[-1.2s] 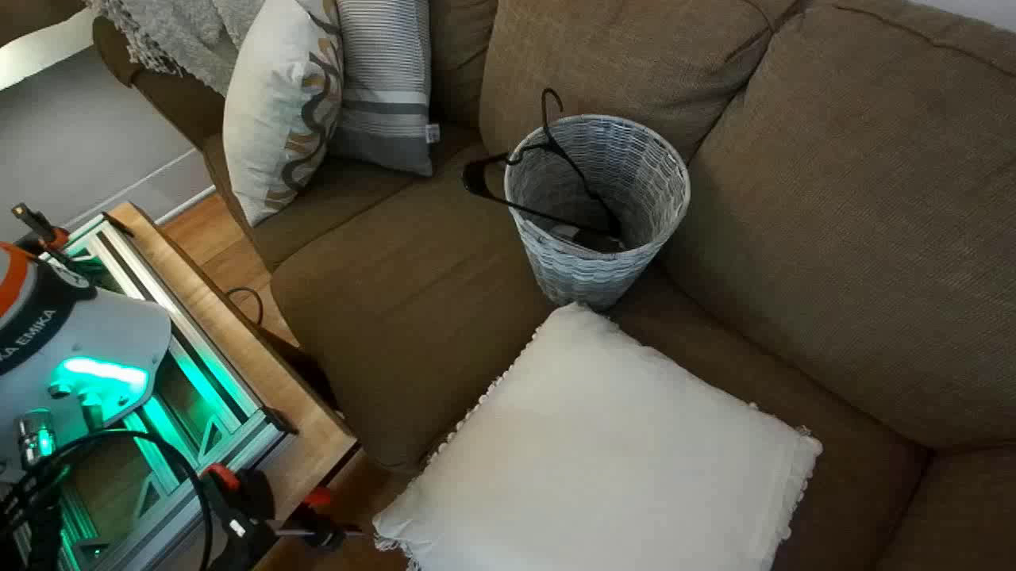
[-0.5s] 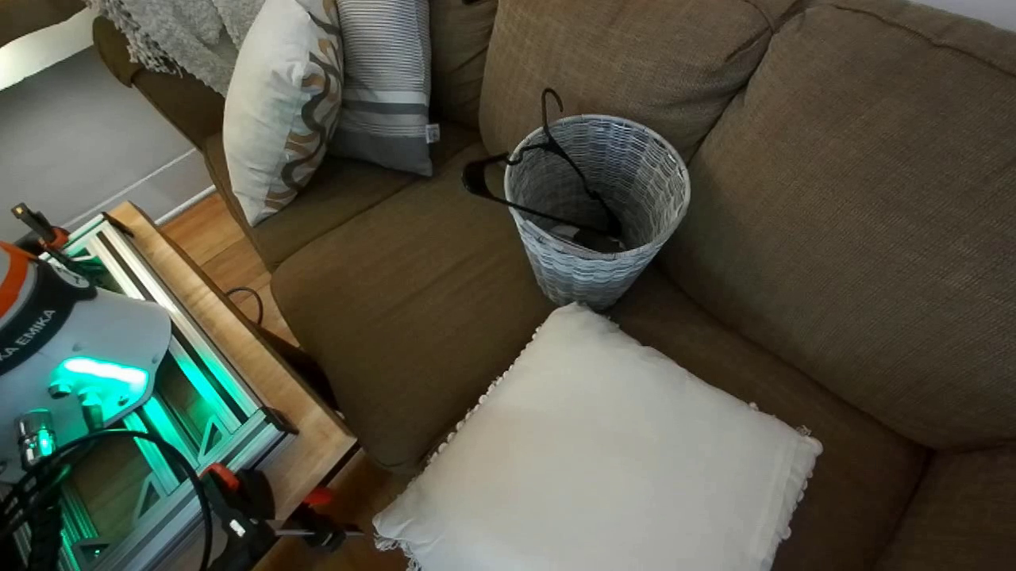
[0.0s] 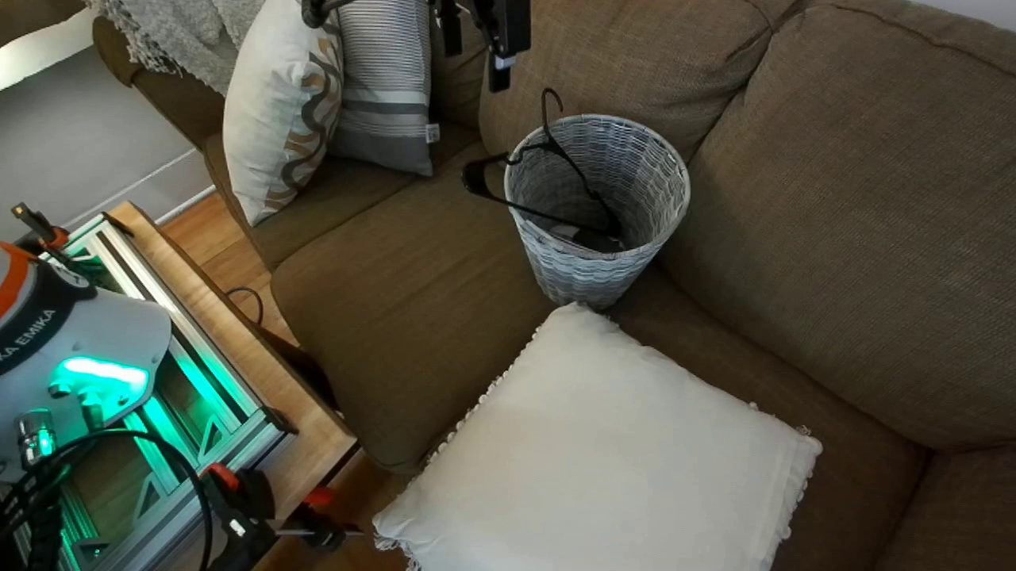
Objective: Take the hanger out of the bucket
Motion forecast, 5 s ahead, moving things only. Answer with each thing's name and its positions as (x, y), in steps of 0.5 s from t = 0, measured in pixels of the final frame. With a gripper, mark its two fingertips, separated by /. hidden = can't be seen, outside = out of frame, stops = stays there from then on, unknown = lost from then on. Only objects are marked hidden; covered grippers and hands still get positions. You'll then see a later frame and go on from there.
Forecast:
gripper: (501, 90)/(457, 58) (528, 120)/(490, 89) (515, 160)/(487, 134) (482, 165)/(471, 154) (492, 176)/(463, 151) (496, 177)/(477, 166) (471, 163)/(470, 163) (525, 135)/(488, 142) (505, 132)/(452, 134) (492, 144)/(439, 146) (497, 168)/(453, 176)

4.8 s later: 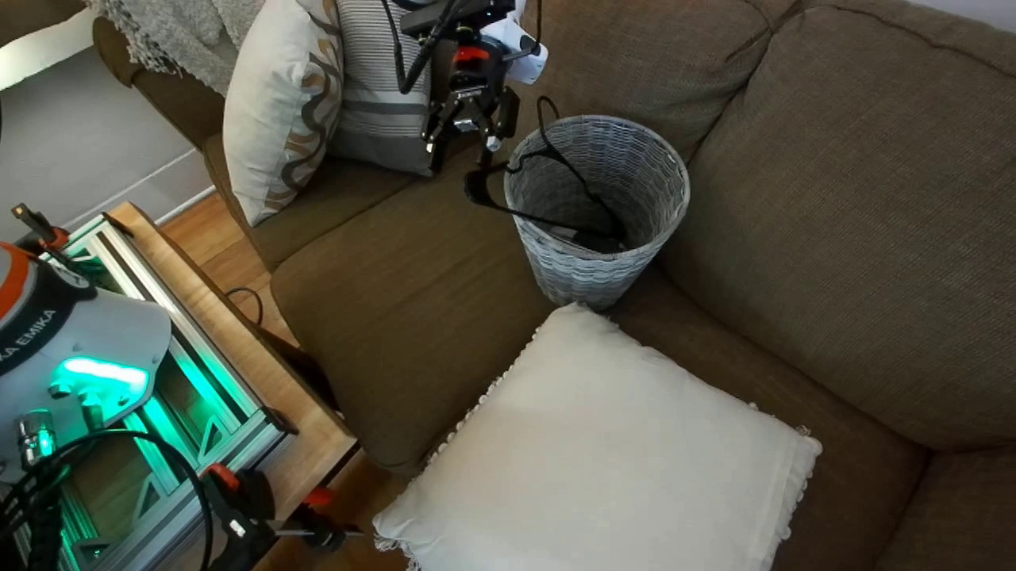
black plastic hanger: (544, 187) (544, 187) (544, 187) (543, 178) (523, 116) (499, 40) (437, 10) (399, 40) (406, 101) (430, 124) (468, 135)
gripper: (485, 166)/(438, 170) (507, 164)/(466, 174) (493, 191)/(481, 194) (490, 185)/(487, 186) (480, 152)/(476, 154) (430, 40)/(426, 43) outside (406, 51)/(401, 53) (424, 137)/(420, 139) (444, 164)/(440, 166) (493, 174)/(489, 176)

